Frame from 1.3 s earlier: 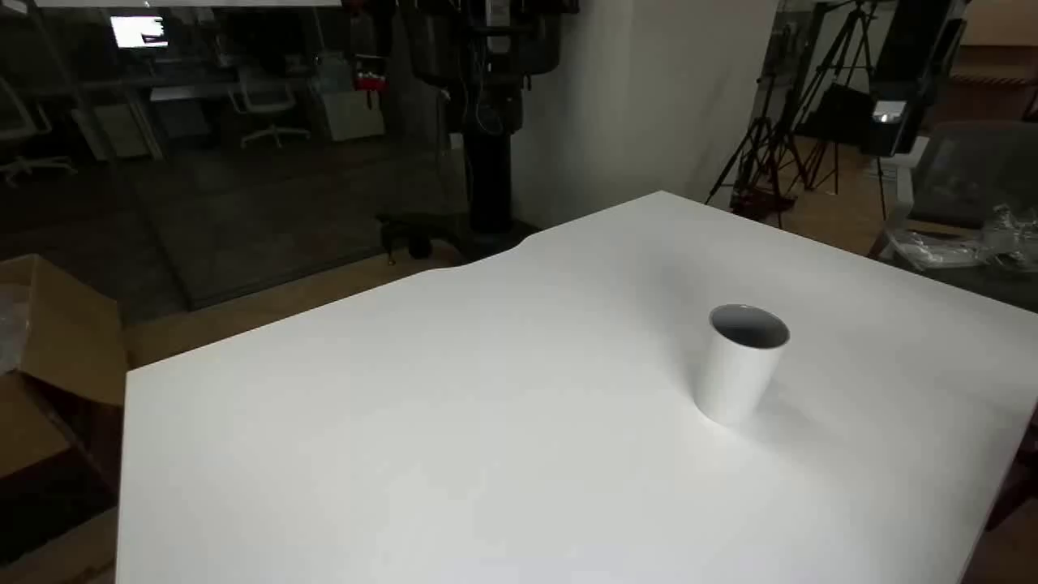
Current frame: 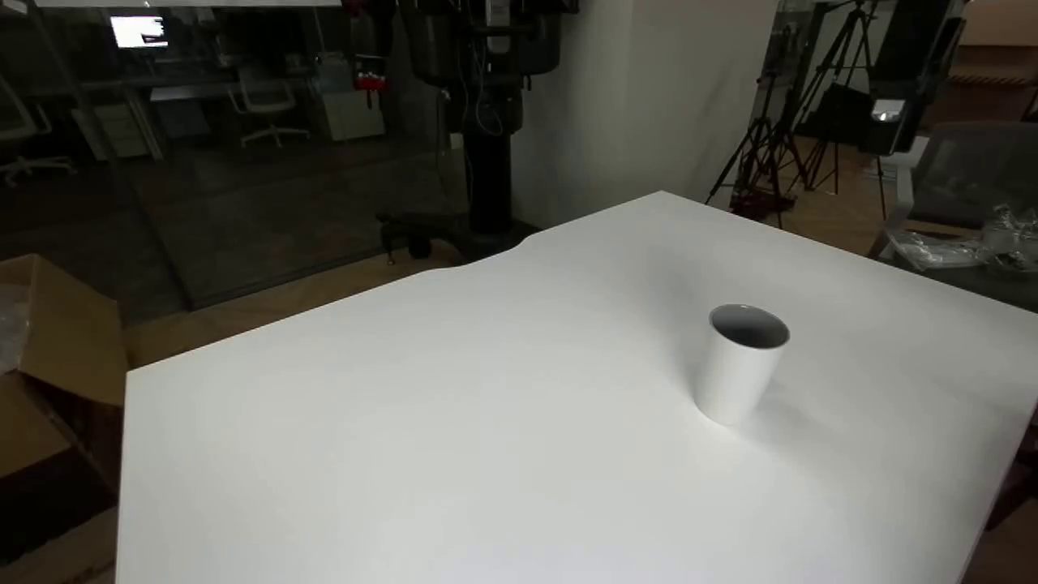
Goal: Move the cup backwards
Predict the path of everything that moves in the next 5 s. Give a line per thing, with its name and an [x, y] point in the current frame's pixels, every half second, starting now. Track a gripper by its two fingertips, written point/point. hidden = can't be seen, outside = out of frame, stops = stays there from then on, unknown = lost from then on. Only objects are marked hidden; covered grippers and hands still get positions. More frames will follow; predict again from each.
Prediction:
white cup: [741, 365] [741, 365] [741, 365] [741, 365] [741, 365] [741, 365] [735, 362] [725, 358] [715, 354] [712, 354] [705, 344]
black robot gripper: [876, 151]/[903, 141] [810, 151]/[859, 135] [778, 206]/[832, 181] [769, 263]/[821, 230] [746, 301]/[792, 267] [727, 346]/[762, 307] [718, 360]/[742, 326] [713, 359]/[727, 337] [707, 359]/[712, 347] [703, 357]/[709, 347] [692, 346]/[699, 337]

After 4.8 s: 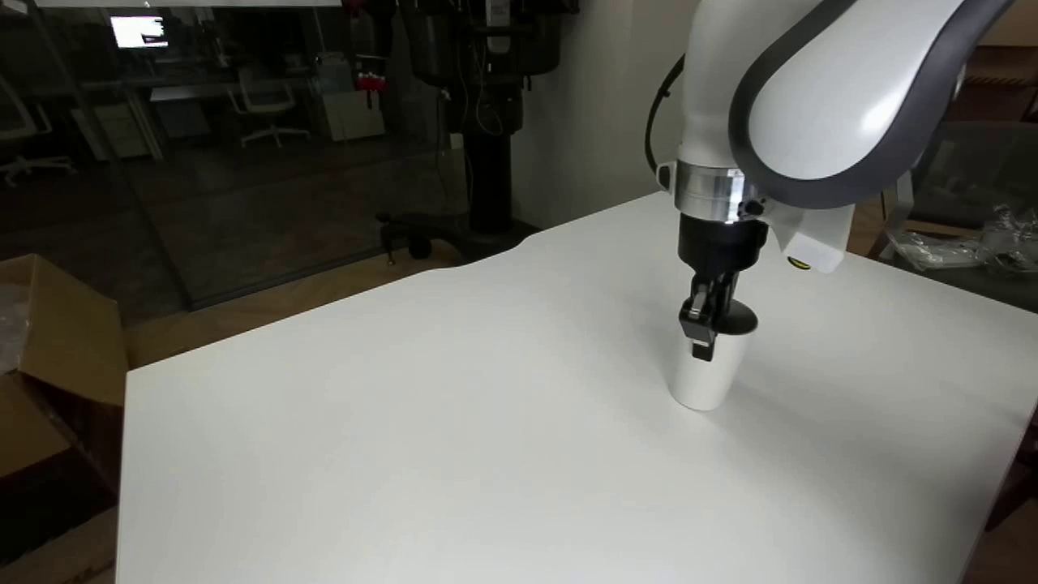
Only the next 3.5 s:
white cup: [710, 354] [697, 330] [683, 306] [668, 284] [642, 284] [620, 284] stops
black robot gripper: [701, 357]/[707, 347] [680, 329]/[686, 322] [659, 300]/[665, 296] [637, 274]/[644, 273] [614, 275]/[621, 273] [591, 274]/[605, 271] [573, 261]/[616, 254] [560, 242]/[620, 232]

